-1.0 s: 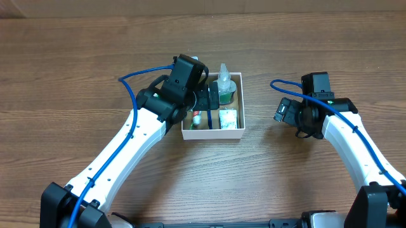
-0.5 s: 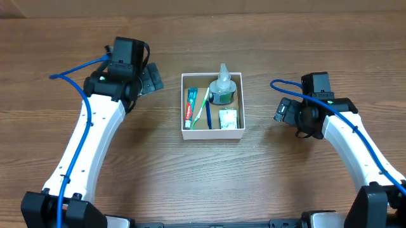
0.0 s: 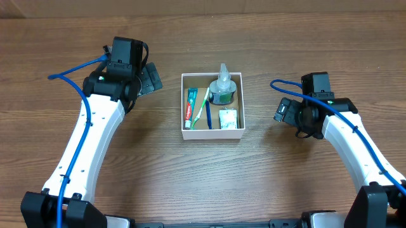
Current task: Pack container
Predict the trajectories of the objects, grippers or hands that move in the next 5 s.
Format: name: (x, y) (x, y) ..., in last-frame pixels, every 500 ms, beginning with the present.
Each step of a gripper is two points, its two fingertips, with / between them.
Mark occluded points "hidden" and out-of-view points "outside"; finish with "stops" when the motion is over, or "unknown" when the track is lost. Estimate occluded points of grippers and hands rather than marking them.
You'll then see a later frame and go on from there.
robot's left gripper: (120, 89)/(151, 77) (120, 89)/(151, 77) (119, 89)/(151, 77) (119, 89)/(151, 77) (119, 89)/(151, 77) (119, 89)/(151, 77) (119, 89)/(151, 77) (119, 89)/(151, 77) (119, 89)/(151, 77) (116, 86)/(148, 73) (34, 132)/(74, 120)
robot's right gripper: (280, 115)/(309, 126) (285, 106)/(315, 118) (321, 108)/(354, 118) (355, 151)/(394, 158) (334, 123)/(373, 125) (311, 120)/(346, 120) (297, 125)/(329, 128) stops

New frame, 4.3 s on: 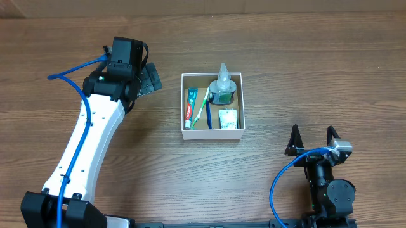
robot's left gripper: (119, 89)/(151, 77) (75, 90)/(114, 73) outside/(28, 216) outside (58, 176)/(89, 163) (102, 130)/(137, 129) (105, 135)/(139, 133) stops

